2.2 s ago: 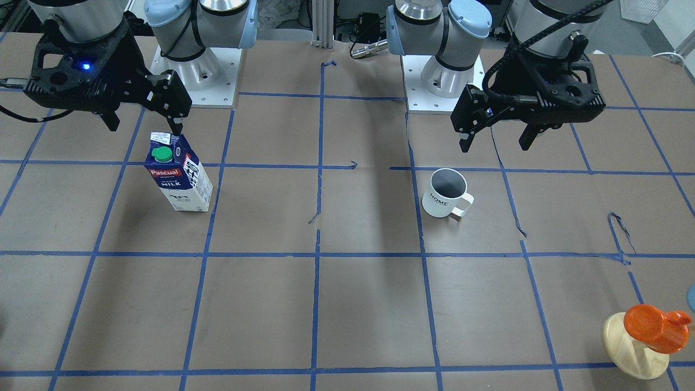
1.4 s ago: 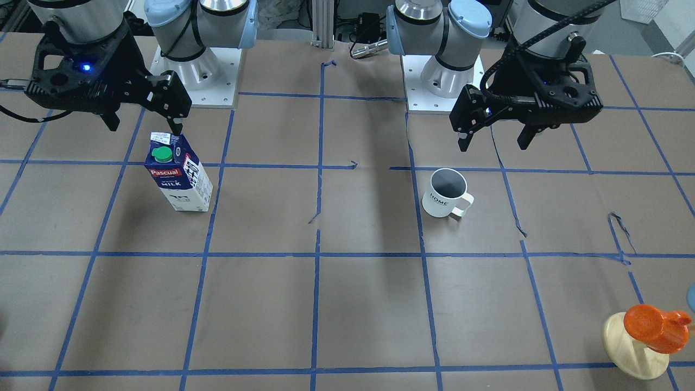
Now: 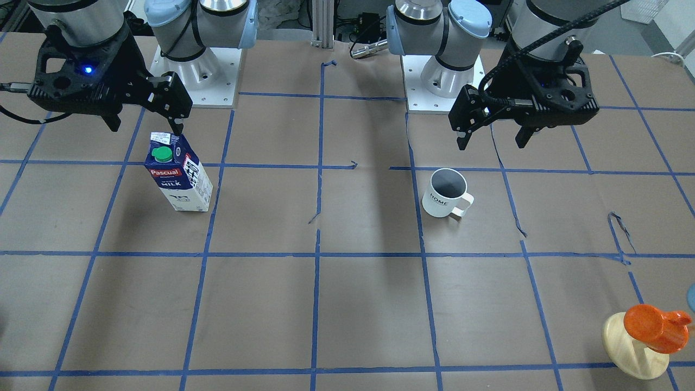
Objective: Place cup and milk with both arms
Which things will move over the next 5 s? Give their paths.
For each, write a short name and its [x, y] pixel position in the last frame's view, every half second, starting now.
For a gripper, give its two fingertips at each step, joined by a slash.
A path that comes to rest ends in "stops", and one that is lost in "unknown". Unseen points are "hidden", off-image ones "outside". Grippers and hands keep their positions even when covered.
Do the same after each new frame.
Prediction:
white mug: [446, 193] [446, 193] [446, 193] [445, 194] [445, 194] [434, 202] [405, 223] [375, 245] [345, 257] [323, 262] [323, 261]
robot's left gripper: [516, 146]/[463, 148] [504, 154]/[455, 155] [492, 192]/[453, 195] [475, 198]/[440, 201] [468, 200]/[441, 202] [459, 205]/[454, 205] [463, 219]/[462, 220] [415, 245]/[414, 246] [350, 261]/[348, 262] [335, 264]/[332, 265] [357, 253]/[325, 258]
robot's right gripper: [167, 133]/[105, 127] [165, 137]/[104, 132] [160, 146]/[103, 145] [154, 146]/[96, 143] [152, 134]/[92, 129] [168, 132]/[107, 129] [165, 135]/[103, 131] [165, 136]/[103, 133] [165, 136]/[104, 133] [166, 138]/[105, 134] [172, 151]/[117, 149]

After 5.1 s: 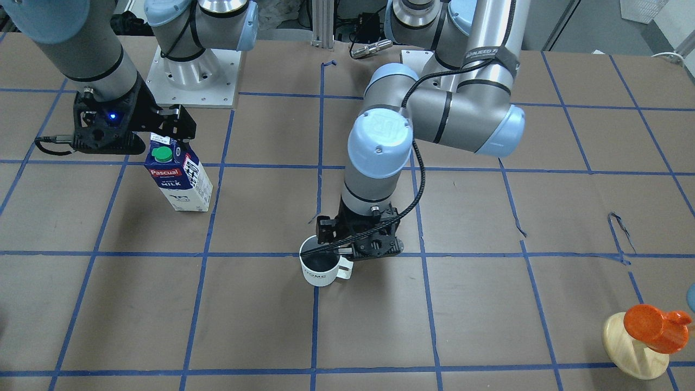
blue and white milk carton: [179, 174] [179, 174] [179, 174] [181, 174] [174, 203] [170, 231] [214, 236] [257, 241] [274, 243] stops
robot's left gripper: [367, 252]/[332, 257] [473, 220]/[424, 221] [512, 169]/[459, 168] [519, 162]/[467, 163] stops
robot's right gripper: [173, 153]/[120, 151] [177, 165]/[128, 162] [180, 168]/[135, 165] [173, 170]/[146, 168] [162, 177]/[140, 175] [159, 220]/[138, 219] [220, 240]/[200, 239] [268, 236]/[249, 235] [275, 240]/[251, 238] [278, 224]/[227, 222] [246, 172]/[189, 167]

